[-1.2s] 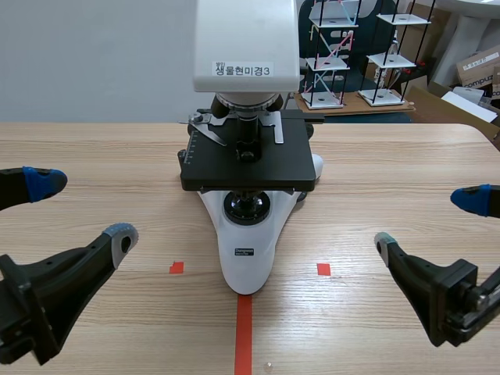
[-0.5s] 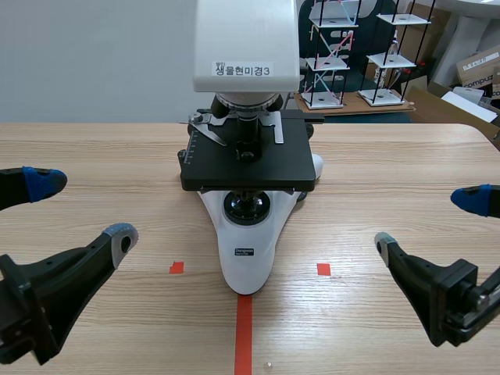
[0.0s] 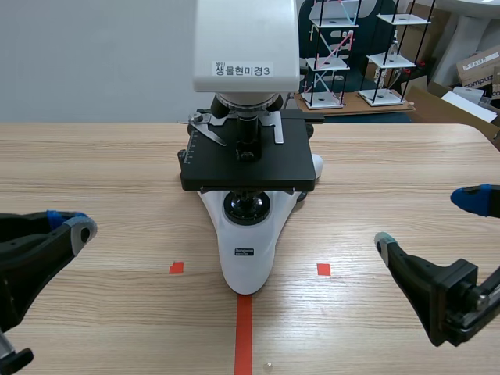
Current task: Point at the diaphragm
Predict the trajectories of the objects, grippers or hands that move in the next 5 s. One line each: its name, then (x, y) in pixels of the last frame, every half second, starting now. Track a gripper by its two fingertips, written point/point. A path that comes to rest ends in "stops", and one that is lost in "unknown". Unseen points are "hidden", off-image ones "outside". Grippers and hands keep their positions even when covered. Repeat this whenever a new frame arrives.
left gripper: (84, 219)/(91, 223) (9, 314)/(14, 317) (95, 316)/(100, 320) (148, 277)/(153, 280) (183, 256)/(187, 260) (190, 256)/(194, 261) (189, 255)/(194, 260) (190, 253)/(194, 257) (189, 249)/(194, 253) (190, 244)/(195, 248) (192, 242)/(197, 246)

